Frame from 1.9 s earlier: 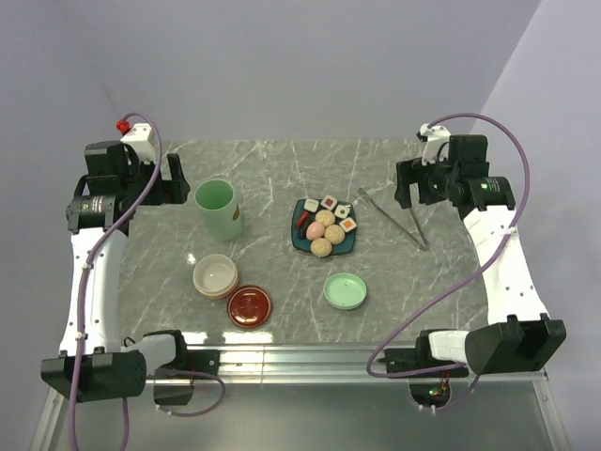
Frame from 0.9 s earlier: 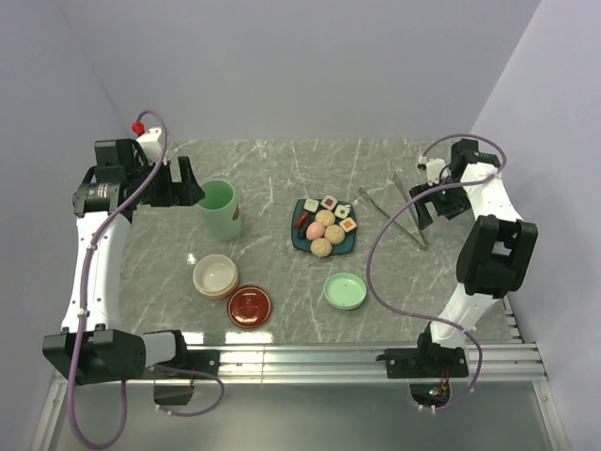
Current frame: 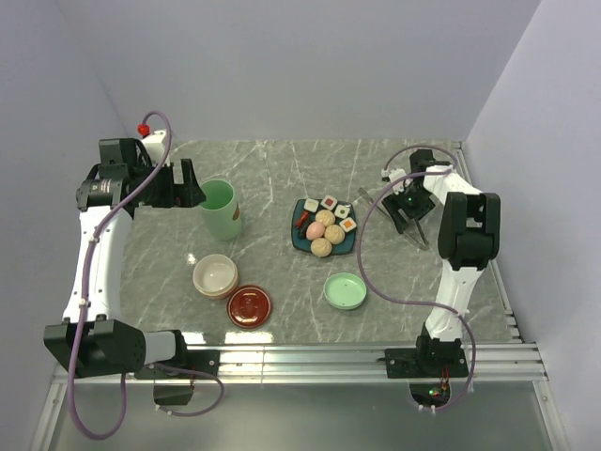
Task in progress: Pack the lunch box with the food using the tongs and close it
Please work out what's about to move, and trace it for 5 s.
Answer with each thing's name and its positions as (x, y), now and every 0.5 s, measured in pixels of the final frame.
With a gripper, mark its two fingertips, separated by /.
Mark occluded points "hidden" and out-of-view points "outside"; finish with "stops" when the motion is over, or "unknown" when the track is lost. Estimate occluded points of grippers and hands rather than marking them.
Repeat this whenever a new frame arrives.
metal tongs: (401, 213) (401, 213) (394, 201) (386, 183) (364, 190) (358, 199) (360, 219) (349, 225) (352, 221) (359, 243) (349, 245)
robot's left gripper: (174, 197)/(205, 197) (175, 197)/(205, 197) (175, 198)/(205, 198) (179, 189)/(208, 192) (189, 175)/(216, 189) (221, 170)/(243, 198) (197, 173)/(223, 186) (191, 175)/(215, 181) (191, 178)/(215, 184) stops
robot's right gripper: (399, 232)/(416, 220) (395, 230)/(413, 218) (392, 220)/(405, 213) (391, 195)/(403, 187) (378, 196)/(387, 188) (358, 208)/(365, 201) (369, 240)/(377, 230) (351, 236)/(359, 226) (357, 237)/(365, 227) (363, 257)/(371, 247) (357, 258)/(367, 248)

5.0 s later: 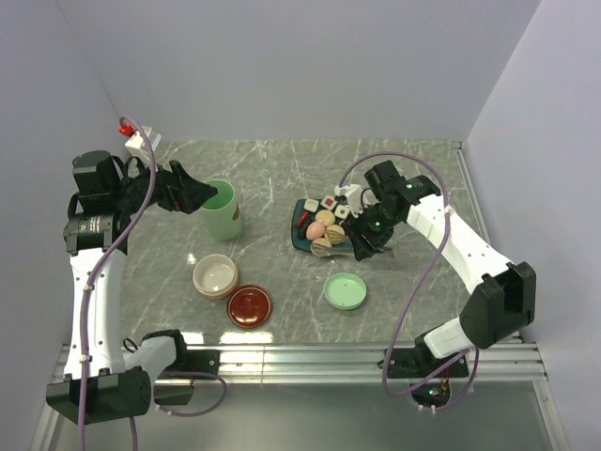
metal tongs: (349, 245) (349, 245) (352, 242) (333, 200) (282, 188) (258, 187) (278, 189) (343, 218) (351, 233) (348, 234) (344, 234)
beige steamed bun: (321, 247) (320, 247) (316, 242) (283, 193) (229, 182) (219, 186) hidden hidden hidden hidden hidden
robot's left gripper: (192, 181)/(216, 188) (193, 183)/(216, 190) (193, 183)/(217, 190) (193, 181)/(214, 184) (182, 172)/(200, 170) (181, 172)/(199, 169) (181, 174)/(200, 172) (181, 176)/(200, 176) stops
robot's right gripper: (357, 258)/(367, 248) (357, 257)/(364, 249) (359, 254)/(364, 248) (337, 211)/(342, 205) (285, 195)/(289, 189) (261, 200)/(268, 190) (274, 202)/(284, 188) (352, 233)/(363, 222) (356, 247)/(366, 236) (351, 250)/(361, 240) (350, 249)/(360, 239)

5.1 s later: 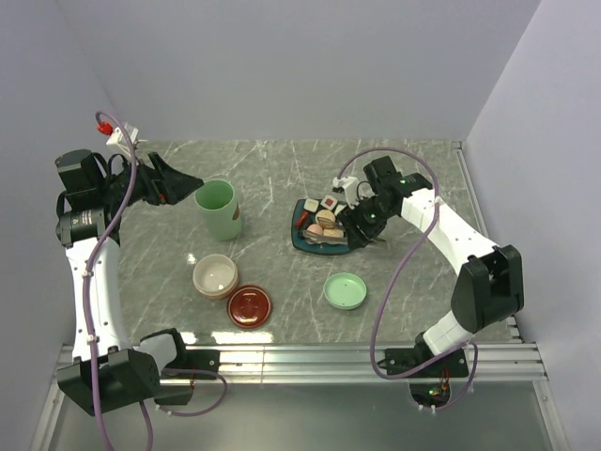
metal tongs: (343, 234) (339, 233) (338, 235) (340, 238) (343, 242) (345, 229) (304, 185) (259, 188) (255, 189) (320, 216) (365, 234)
pink egg: (315, 232) (314, 233) (313, 235) (311, 237) (311, 237) (309, 222) (260, 172) (219, 179) hidden hidden hidden
robot's right gripper: (350, 248)/(359, 237) (345, 245)/(355, 234) (345, 247)/(354, 236) (347, 255)/(356, 245) (350, 253)/(357, 246) (354, 241)/(361, 234) (306, 195)/(312, 187) (261, 204)/(269, 192) (257, 203)/(268, 186) (339, 220)/(353, 206) (370, 251)/(383, 238)

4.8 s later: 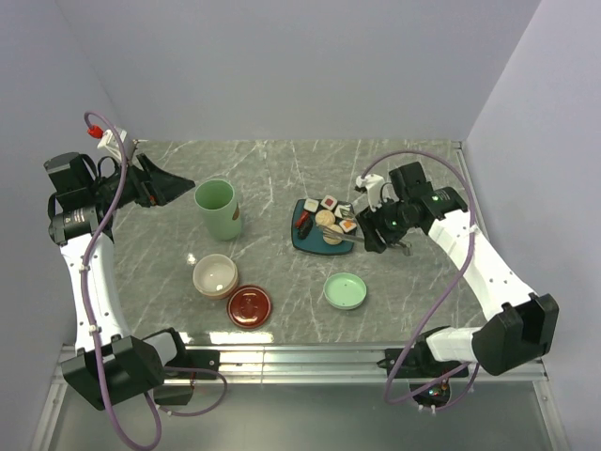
metal tongs: (364, 234) (365, 236) (362, 237) (362, 241) (361, 242) (358, 245) (344, 219) (291, 194) (259, 194) (262, 194) (322, 206)
beige steamed bun: (332, 235) (332, 235) (332, 235) (332, 235) (330, 237) (327, 240) (307, 210) (244, 185) hidden hidden hidden
robot's right gripper: (367, 248)/(380, 235) (369, 249)/(381, 237) (366, 250)/(378, 238) (366, 254)/(377, 242) (365, 255)/(375, 244) (363, 258)/(371, 248) (355, 238)/(362, 230) (291, 200)/(297, 191) (258, 207)/(265, 196) (259, 208)/(270, 191) (329, 212)/(342, 198)

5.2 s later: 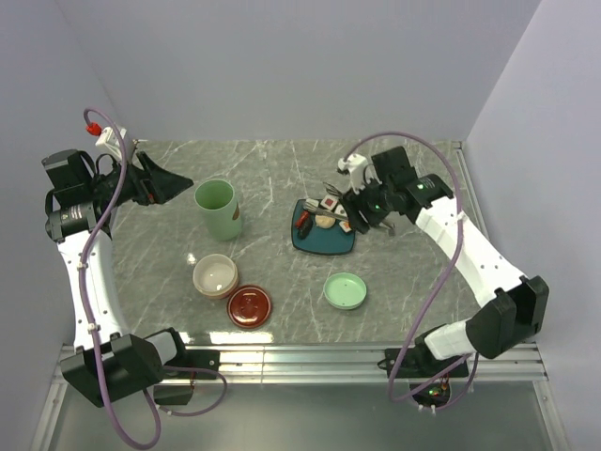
metal tongs: (347, 211) (364, 228) (357, 227) (356, 229) (358, 229) (358, 236) (355, 240) (352, 241) (348, 223) (304, 184) (255, 190)
beige steamed bun: (325, 219) (325, 219) (325, 219) (325, 219) (324, 223) (322, 231) (322, 236) (321, 236) (316, 216) (262, 172) (215, 181)
robot's right gripper: (350, 226)/(364, 212) (367, 240)/(378, 227) (361, 240)/(371, 228) (359, 240)/(369, 229) (360, 239)/(367, 231) (362, 248)/(368, 240) (358, 253)/(369, 239) (356, 255)/(366, 243) (356, 240)/(363, 233) (305, 193)/(312, 184) (260, 199)/(266, 189)

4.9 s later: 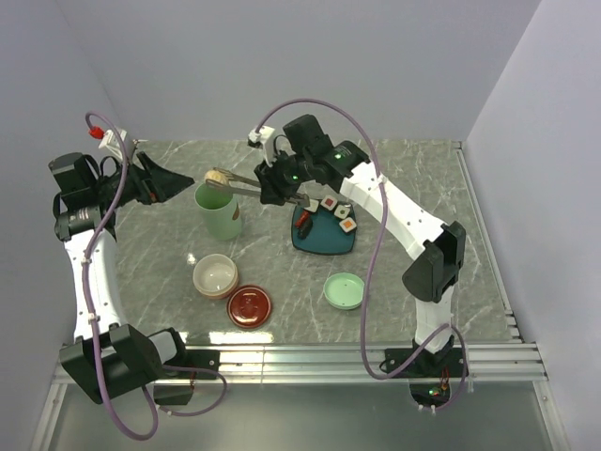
metal tongs: (257, 189) (247, 193) (243, 187) (323, 197) (370, 231) (373, 234) (371, 233) (372, 235) (365, 226) (327, 203) (277, 196)
beige steamed bun: (216, 179) (212, 186) (212, 203) stops
sushi piece with orange centre: (347, 225) (347, 225) (347, 225) (347, 225) (347, 225) (347, 225) (348, 225) (351, 225) (338, 213) (289, 187) (237, 186)
robot's right gripper: (262, 201)/(268, 191) (251, 206)/(259, 195) (247, 204)/(259, 187) (344, 206)/(359, 193) (373, 248)/(389, 237) (372, 248)/(386, 239) (371, 249)/(384, 240) (372, 248)/(382, 242) (374, 246)/(383, 240) (315, 202)/(322, 193) (268, 202)/(273, 193)

